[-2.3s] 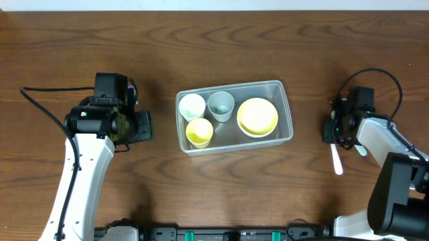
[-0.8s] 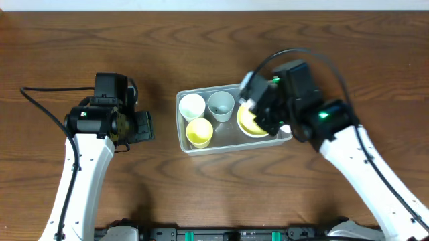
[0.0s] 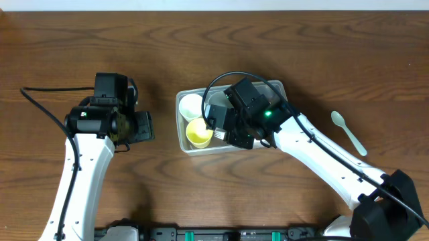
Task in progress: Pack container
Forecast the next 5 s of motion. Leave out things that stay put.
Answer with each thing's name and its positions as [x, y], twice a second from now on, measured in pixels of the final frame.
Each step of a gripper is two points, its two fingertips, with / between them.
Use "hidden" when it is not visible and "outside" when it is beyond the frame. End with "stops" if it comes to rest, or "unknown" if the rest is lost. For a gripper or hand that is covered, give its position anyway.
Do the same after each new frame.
mint green spoon: [349, 133] [349, 133] [349, 133] [349, 133] [349, 133] [349, 133] [346, 134] [343, 134] [336, 115] [294, 99] [252, 113]
robot's right gripper: [227, 139]/[230, 125] [289, 80]/[319, 63] [330, 108]/[357, 100] [325, 128]/[349, 122] [329, 133]/[354, 130] [327, 133]/[352, 131] [334, 132]/[346, 131] [338, 131]/[342, 131] [337, 128]/[339, 128] [284, 80]/[286, 79] [241, 115]/[242, 113]

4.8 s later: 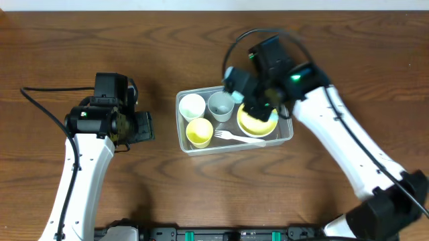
mint green spoon: [255, 106] [249, 120] [241, 143] [241, 143] [241, 148] stops
yellow bowl: [257, 117] [257, 117] [257, 117] [257, 117] [260, 124] stops
robot's left gripper: [127, 132]/[150, 128] [127, 132]/[150, 128] [130, 131]/[147, 128] [131, 129]/[147, 126] [130, 129]/[147, 126] [130, 129]/[147, 126] [127, 119]/[157, 116] [136, 91]/[171, 94] [135, 94]/[171, 96] [114, 120]/[156, 123] [108, 156]/[148, 158]
robot's right gripper: [247, 104]/[247, 102] [241, 122]/[244, 115] [247, 113]/[247, 113] [277, 127]/[277, 127] [282, 149]/[282, 149] [278, 143]/[278, 143] [292, 74]/[316, 73] [337, 66]/[373, 77] [340, 66]/[377, 77] [357, 92]/[400, 104] [355, 155]/[396, 170]

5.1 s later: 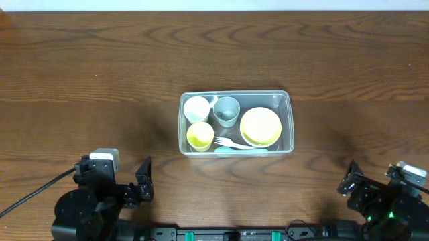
robot's left gripper: [108, 156]/[149, 158] [108, 156]/[149, 158] [108, 156]/[149, 158] [108, 156]/[149, 158] [108, 157]/[149, 159] [108, 156]/[149, 158] [108, 158]/[148, 160] [112, 151]/[149, 150] [116, 135]/[152, 137] stops
robot's right gripper: [353, 161]/[393, 176] [349, 168]/[389, 183] [351, 168]/[391, 181] [332, 135]/[371, 137] [314, 135]/[351, 134] stops

